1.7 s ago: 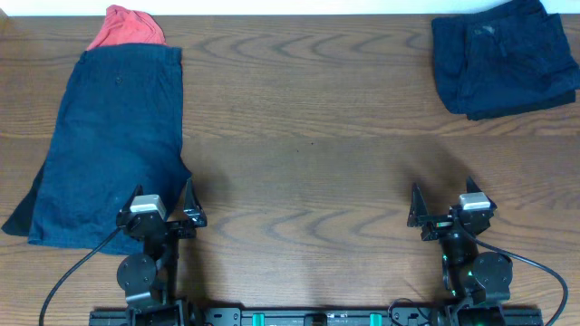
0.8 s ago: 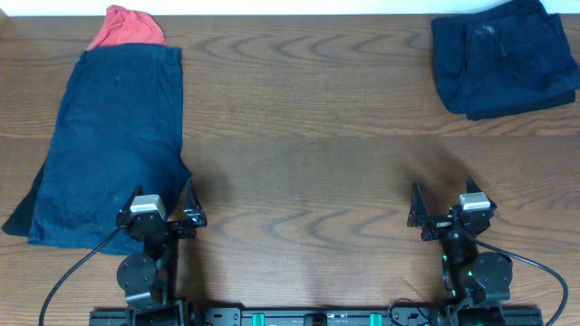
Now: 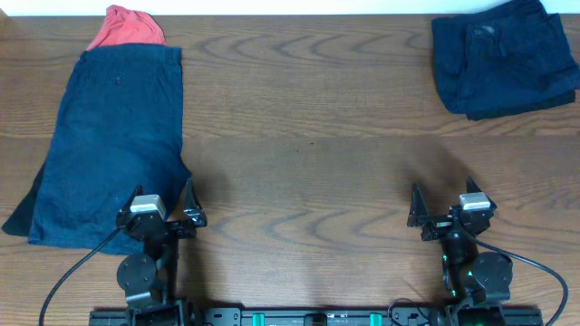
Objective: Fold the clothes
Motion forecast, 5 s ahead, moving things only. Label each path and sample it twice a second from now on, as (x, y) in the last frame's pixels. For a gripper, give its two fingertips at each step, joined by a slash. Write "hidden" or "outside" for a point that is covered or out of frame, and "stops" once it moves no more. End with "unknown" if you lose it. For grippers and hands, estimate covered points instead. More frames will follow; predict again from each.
robot's left gripper: (147, 184)/(195, 181) (147, 184)/(195, 181) (147, 184)/(195, 181) (147, 184)/(195, 181) (147, 184)/(195, 181) (145, 184)/(192, 180) (141, 188)/(188, 181) (142, 186)/(188, 178) (138, 178)/(185, 168) (144, 152)/(188, 142) (140, 105)/(183, 96)
robot's right gripper: (415, 184)/(465, 178) (415, 184)/(465, 178) (415, 184)/(465, 178) (415, 184)/(465, 178) (415, 184)/(465, 178) (415, 184)/(465, 178) (417, 181)/(468, 175) (418, 179)/(469, 173) (416, 150)/(467, 143) (383, 91)/(426, 78) (377, 85)/(418, 71)

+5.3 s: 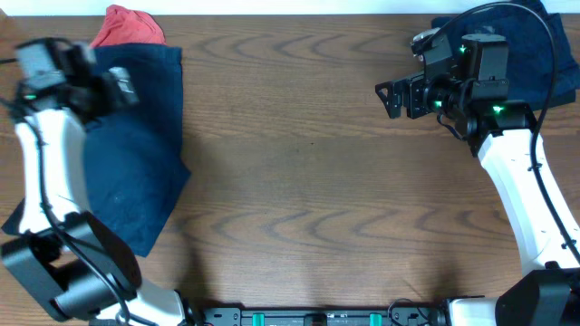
navy blue shorts: (114, 158) (114, 158) (114, 158) (114, 158) (120, 148) (135, 129) (216, 126) (246, 129) (263, 133) (276, 137) (275, 137)
robot's left gripper: (90, 101)/(131, 84) (55, 116)/(91, 95) (58, 116)/(75, 106) (76, 113)/(76, 112) (132, 40)/(133, 40) (259, 43)/(260, 43) (356, 78)/(357, 79) (392, 103)/(425, 116) (281, 85)/(324, 88) (200, 117)/(242, 107) (191, 116)/(232, 104)
robot's right gripper: (377, 88)/(417, 74) (375, 103)/(414, 91) (375, 102)/(413, 89) (373, 98)/(412, 84) (373, 78)/(412, 61) (415, 59)/(456, 49) (461, 58)/(502, 53) (474, 58)/(517, 55) (451, 63)/(491, 56) (337, 111)/(366, 88) (301, 129)/(322, 104)

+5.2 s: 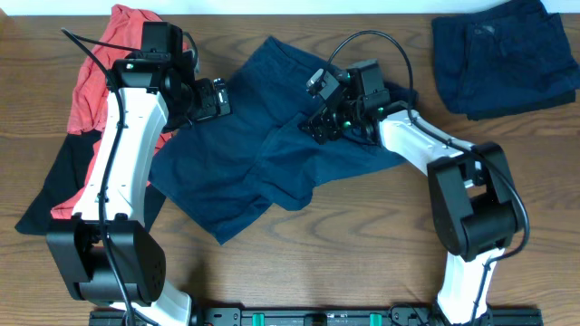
navy blue shorts: (275, 138) (275, 138) (274, 139) (274, 141) (279, 151) (282, 160) (286, 168) (288, 174) (287, 174) (288, 178) (289, 181)
robot's left gripper: (191, 115)/(232, 104) (189, 115)/(231, 104) (189, 115)/(231, 104) (189, 116)/(231, 105) (189, 111)/(231, 100) (189, 107)/(231, 97) (181, 104)/(222, 92) (141, 109)/(180, 90) stops
robot's right gripper: (300, 126)/(320, 104) (295, 126)/(309, 113) (313, 127)/(313, 127) (350, 158)/(350, 158) (322, 222)/(322, 222) (287, 268)/(295, 255) (293, 213)/(310, 196) (294, 205)/(294, 205) (255, 243)/(255, 243) (247, 261)/(258, 228) (288, 107)/(321, 78)

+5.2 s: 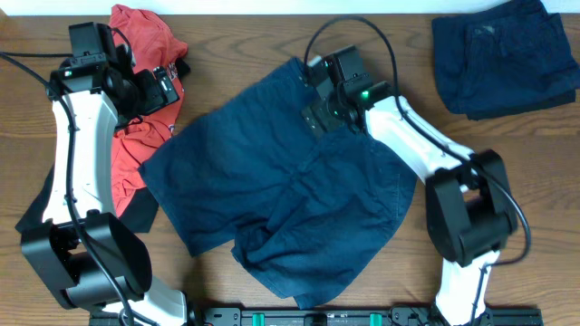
navy blue shorts: (289, 183) (289, 183) (284, 170) (298, 154) (313, 138) (327, 122) (327, 122) (314, 116) stops
robot's left gripper: (139, 110)/(178, 91) (157, 117)/(196, 101) (157, 115)/(195, 99) (159, 114)/(197, 98) (184, 110)/(224, 102) (215, 141)/(251, 142) (241, 129)/(242, 129) (209, 118)/(216, 118) (165, 114)/(205, 107) (185, 173)/(226, 160) (201, 213)/(237, 201)
robot's right gripper: (308, 120)/(338, 96) (315, 135)/(342, 115) (314, 117)/(344, 103) (382, 90)/(418, 93) (375, 97)/(413, 102) (362, 70)/(402, 71) (364, 74)/(400, 74) (367, 76)/(399, 76) (395, 65)/(435, 65) (422, 104)/(467, 108) (408, 157)/(449, 160)

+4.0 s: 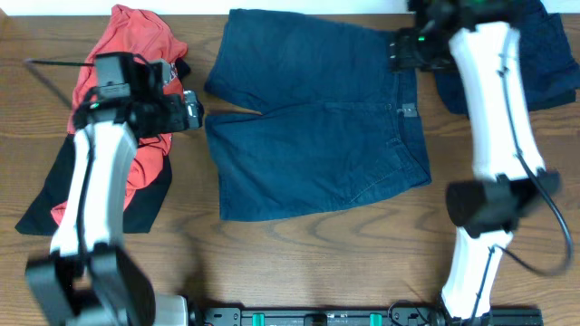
navy blue shorts: (314, 116) (314, 116) (314, 116) (314, 116) (314, 116) (314, 118) (309, 114) (306, 113) (307, 116) (307, 120) (312, 151)
robot's left gripper: (165, 114)/(205, 107) (185, 173)/(226, 160) (201, 213)/(237, 201) (211, 202)/(242, 197) (223, 202)/(244, 200) (241, 218)/(242, 218) (215, 191)/(216, 190) (211, 190)/(212, 190) (211, 193)/(212, 193) (192, 182)/(193, 181) (175, 188)/(176, 188)
robot's right gripper: (395, 65)/(435, 65) (422, 104)/(467, 108) (408, 157)/(449, 160) (406, 166)/(445, 169) (406, 166)/(445, 169) (406, 166)/(445, 169) (404, 166)/(441, 170) (395, 190)/(419, 193) (403, 195)/(403, 195) (414, 179)/(414, 179) (434, 203)/(434, 203)

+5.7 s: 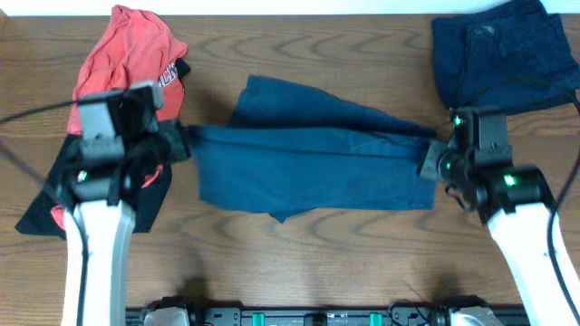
navy blue shorts: (312, 154) (322, 153) (332, 152) (340, 151) (340, 151) (338, 152) (333, 153) (327, 154) (326, 148) (335, 139) (335, 138)
robot's left gripper: (186, 123)/(187, 123) (219, 97)/(219, 96) (235, 121)/(265, 127) (249, 139)/(274, 139) (260, 134)/(278, 131) (270, 130)/(271, 130) (246, 120)/(247, 120) (230, 148)/(231, 148) (229, 99)/(230, 99) (247, 83)/(248, 83) (228, 73)/(265, 73)
robot's right gripper: (436, 154)/(436, 154) (443, 129)/(443, 129) (436, 136)/(436, 136) (436, 138)/(436, 138) (436, 138)/(436, 138) (436, 139)/(436, 139) (433, 148)/(433, 148) (440, 177)/(440, 177) (450, 124)/(450, 124) (430, 115)/(430, 115) (413, 103)/(434, 108)

